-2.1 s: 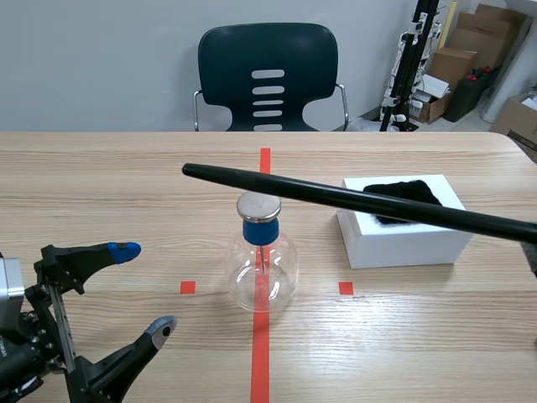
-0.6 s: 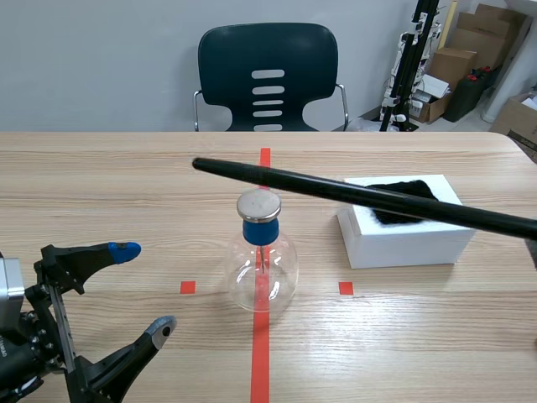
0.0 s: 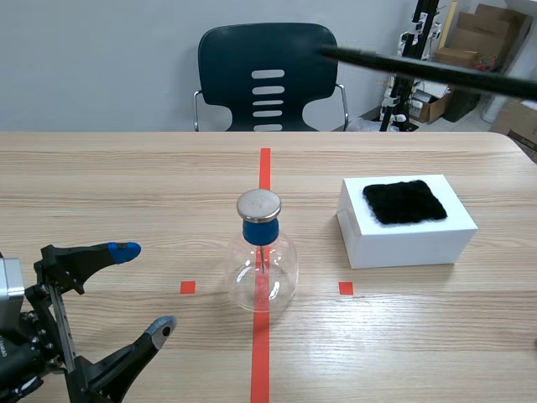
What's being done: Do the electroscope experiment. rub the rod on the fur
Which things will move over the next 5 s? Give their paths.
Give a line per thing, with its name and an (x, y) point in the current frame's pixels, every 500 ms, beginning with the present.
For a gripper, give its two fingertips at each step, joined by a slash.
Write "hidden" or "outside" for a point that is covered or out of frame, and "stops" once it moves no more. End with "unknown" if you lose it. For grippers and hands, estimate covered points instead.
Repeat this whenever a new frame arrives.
black rod: (433, 71) (480, 78) (472, 135) (474, 162) (475, 182) (471, 187) (467, 192) (469, 194) (470, 196) (480, 199) (472, 199)

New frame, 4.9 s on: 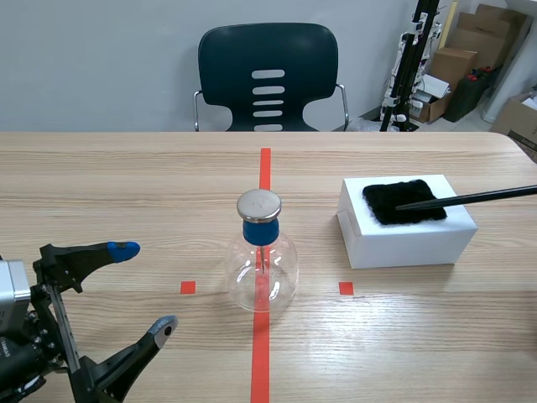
black rod: (470, 199) (481, 197) (466, 199) (472, 166) (479, 133) (477, 161) (472, 203) stops
left gripper: (137, 248)/(175, 320) (137, 248)/(175, 320) (137, 248)/(175, 320) (138, 249)/(175, 321) (140, 251)/(175, 322) (140, 251)/(175, 323) (140, 252)/(175, 323) (145, 262)/(178, 332) stops

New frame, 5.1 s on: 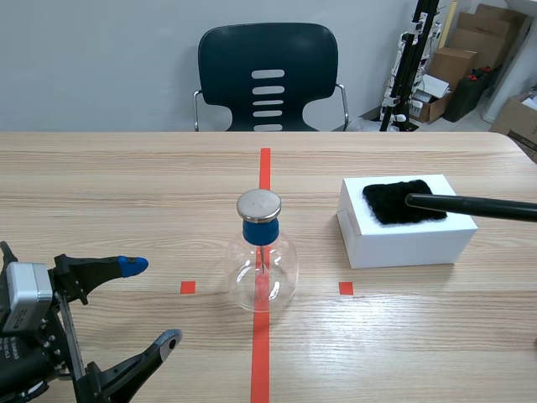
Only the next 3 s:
left gripper: (145, 264)/(179, 333) (145, 264)/(179, 333) (145, 264)/(179, 333) (143, 258)/(177, 328) (142, 255)/(176, 327) (136, 251)/(170, 323) (132, 248)/(165, 320)

